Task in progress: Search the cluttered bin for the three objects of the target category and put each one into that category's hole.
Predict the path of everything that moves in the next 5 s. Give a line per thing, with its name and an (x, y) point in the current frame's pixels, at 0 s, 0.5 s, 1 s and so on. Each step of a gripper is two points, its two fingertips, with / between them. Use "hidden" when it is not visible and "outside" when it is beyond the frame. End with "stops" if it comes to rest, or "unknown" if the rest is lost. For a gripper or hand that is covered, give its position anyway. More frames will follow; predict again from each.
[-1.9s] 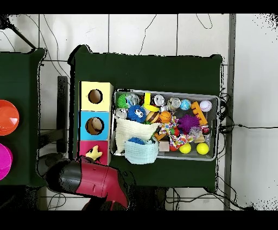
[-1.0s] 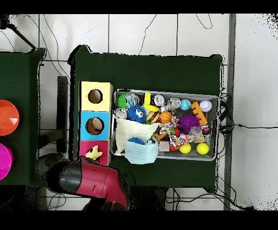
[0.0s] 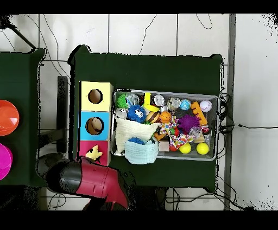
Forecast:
gripper: (98, 163)/(98, 163) (97, 161)/(97, 161) (98, 158)/(98, 158) (98, 159)/(98, 159) (96, 160)/(96, 160) (96, 159)/(96, 159) (96, 159)/(96, 159) (97, 159)/(97, 159) (96, 161)/(96, 161) (95, 160)/(95, 160) (95, 156)/(95, 156)

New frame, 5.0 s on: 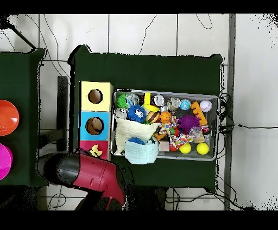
gripper: (95, 157)/(95, 157) (97, 155)/(97, 155) (97, 155)/(97, 155) (98, 149)/(98, 149) (100, 142)/(100, 142) (100, 142)/(100, 142) (100, 145)/(100, 145) (101, 146)/(101, 146) stops

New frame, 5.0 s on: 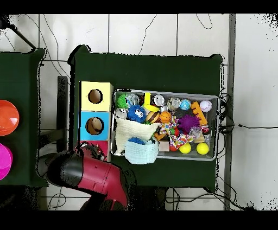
gripper: (101, 147)/(101, 147) (102, 150)/(102, 150) (103, 152)/(103, 152) (103, 152)/(103, 152) (101, 154)/(101, 154) (101, 155)/(101, 155) (101, 155)/(101, 155) (104, 154)/(104, 154) (104, 155)/(104, 155) (103, 157)/(103, 157) (102, 159)/(102, 159)

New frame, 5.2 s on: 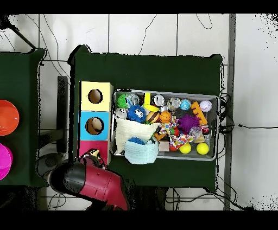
gripper: (102, 159)/(102, 159) (100, 160)/(100, 160) (101, 160)/(101, 160) (104, 159)/(104, 159) (113, 156)/(113, 156) (113, 158)/(113, 158) (110, 161)/(110, 161) (109, 161)/(109, 161) (107, 161)/(107, 161) (105, 161)/(105, 161) (102, 161)/(102, 161)

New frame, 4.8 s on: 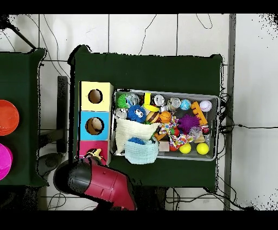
gripper: (103, 161)/(103, 161) (99, 161)/(99, 161) (95, 160)/(95, 160) (98, 156)/(98, 156) (101, 152)/(101, 152) (97, 154)/(97, 154) (93, 155)/(93, 155) (92, 156)/(92, 156) (92, 156)/(92, 156) (93, 160)/(93, 160) (94, 161)/(94, 161)

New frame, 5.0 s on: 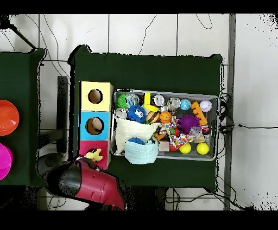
gripper: (95, 161)/(95, 161) (98, 163)/(98, 163) (98, 164)/(98, 164) (98, 165)/(98, 165) (94, 167)/(94, 167) (97, 167)/(97, 167) (98, 168)/(98, 168) (98, 168)/(98, 168) (98, 165)/(98, 165) stops

